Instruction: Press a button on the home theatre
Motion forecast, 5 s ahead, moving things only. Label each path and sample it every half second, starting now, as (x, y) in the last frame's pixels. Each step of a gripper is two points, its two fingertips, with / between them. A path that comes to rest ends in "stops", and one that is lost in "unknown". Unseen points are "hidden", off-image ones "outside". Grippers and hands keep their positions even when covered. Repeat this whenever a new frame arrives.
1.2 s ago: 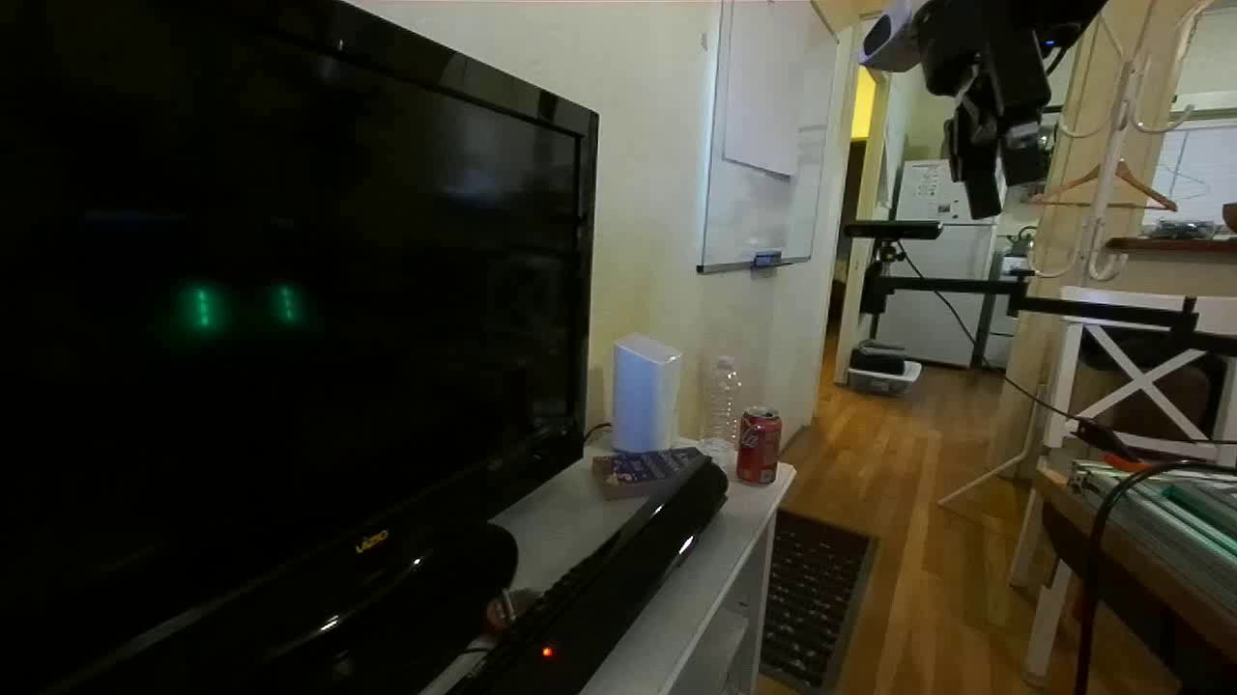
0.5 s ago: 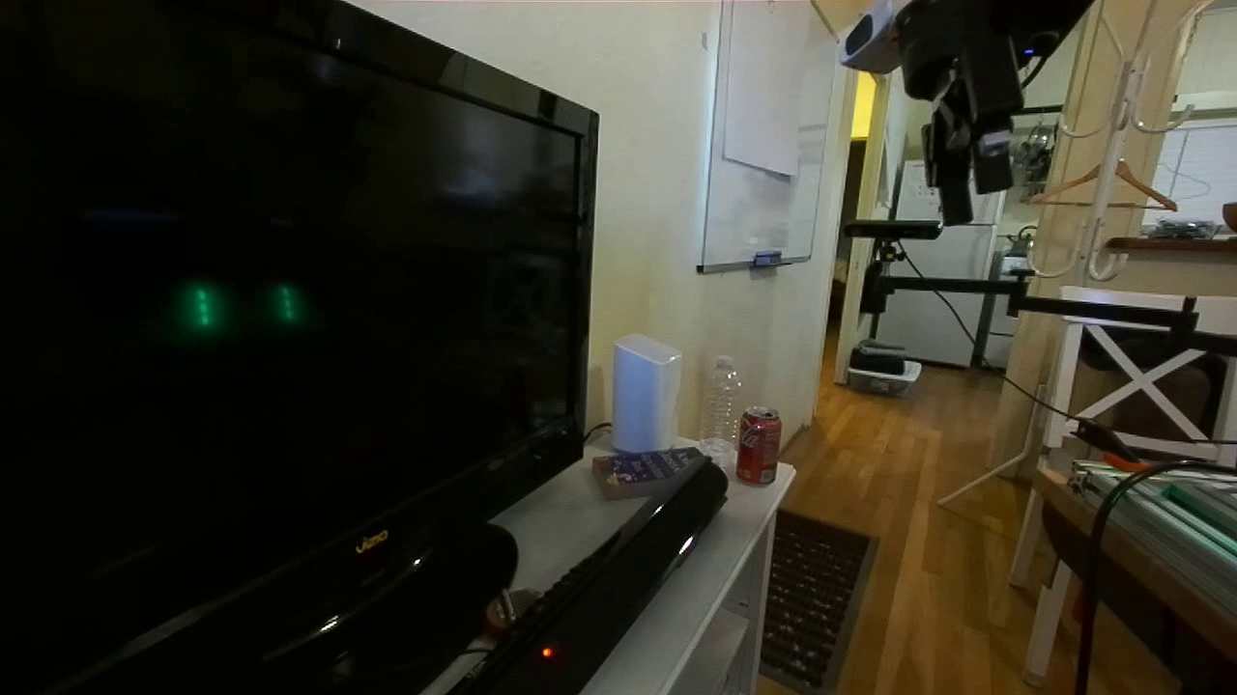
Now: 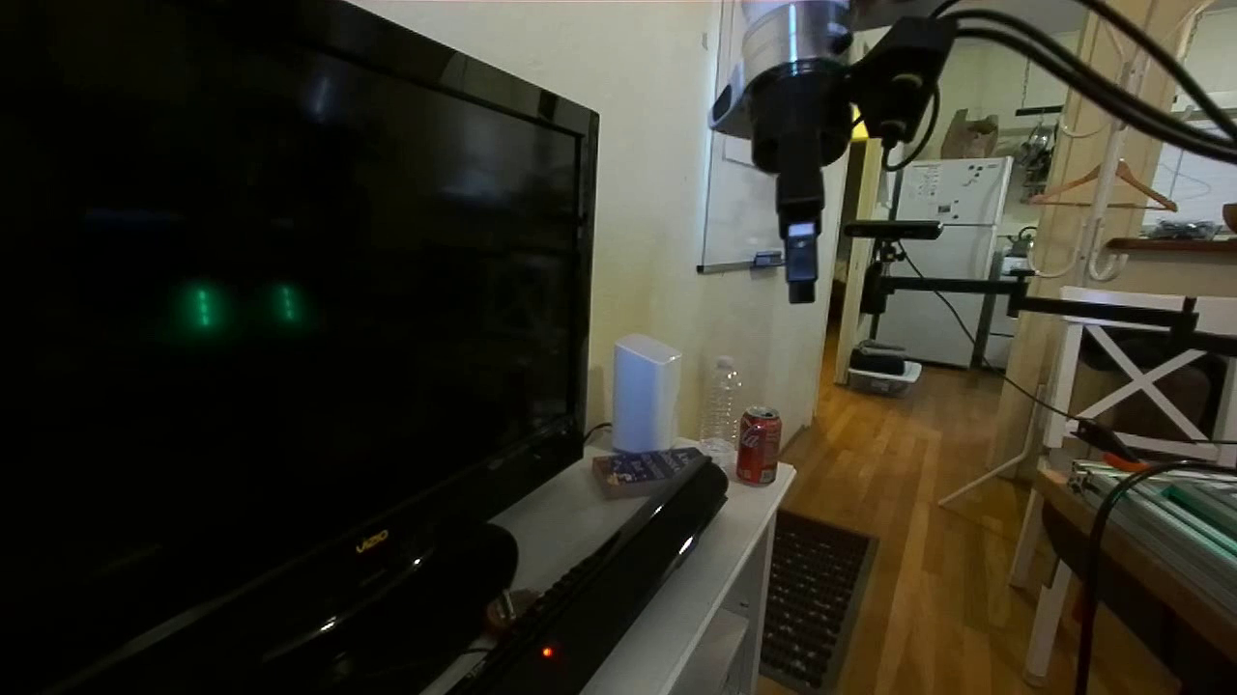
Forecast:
gripper: (802, 302)/(800, 285) (720, 363)/(688, 364) (704, 375)/(669, 379) (629, 433)/(608, 446) (580, 488)/(579, 489) (577, 511)/(577, 511) (578, 518)/(578, 519) (563, 540)/(562, 541) (557, 555)/(557, 555) (561, 558)/(560, 558) (568, 564)/(568, 564)

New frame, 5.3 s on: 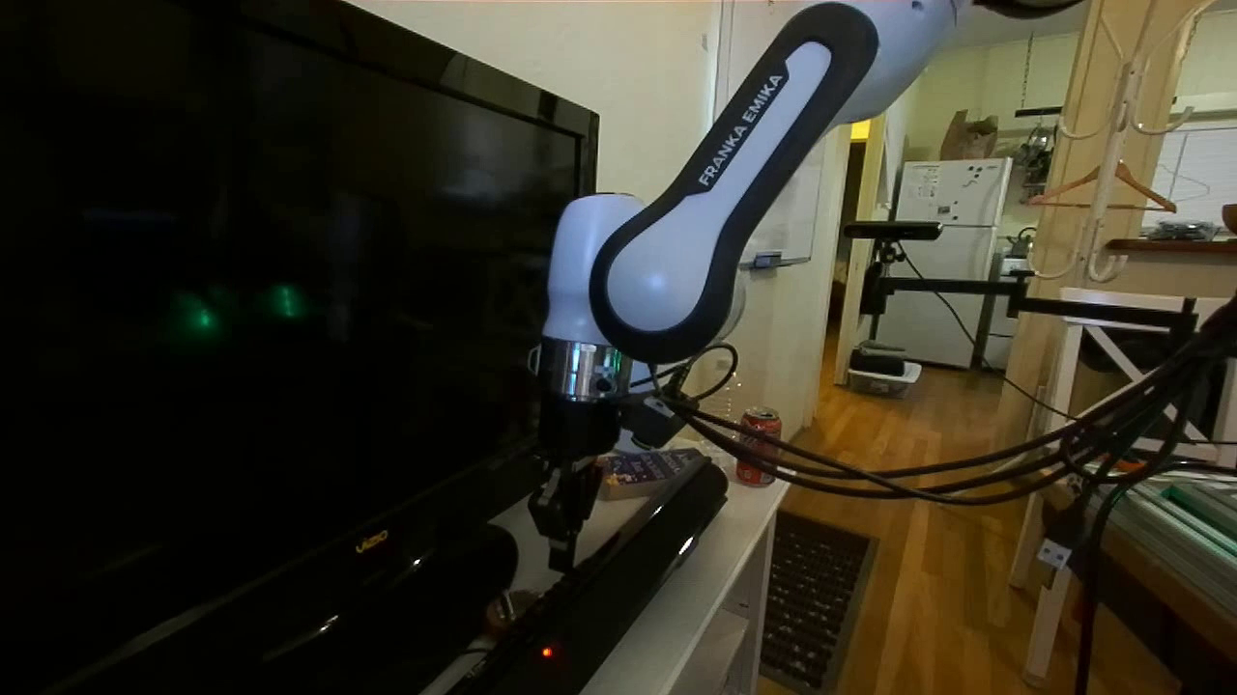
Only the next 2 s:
gripper: (562, 567)/(562, 568) (555, 572)/(554, 573) (543, 517)/(542, 517) (585, 472)/(562, 489) (673, 401)/(634, 426)

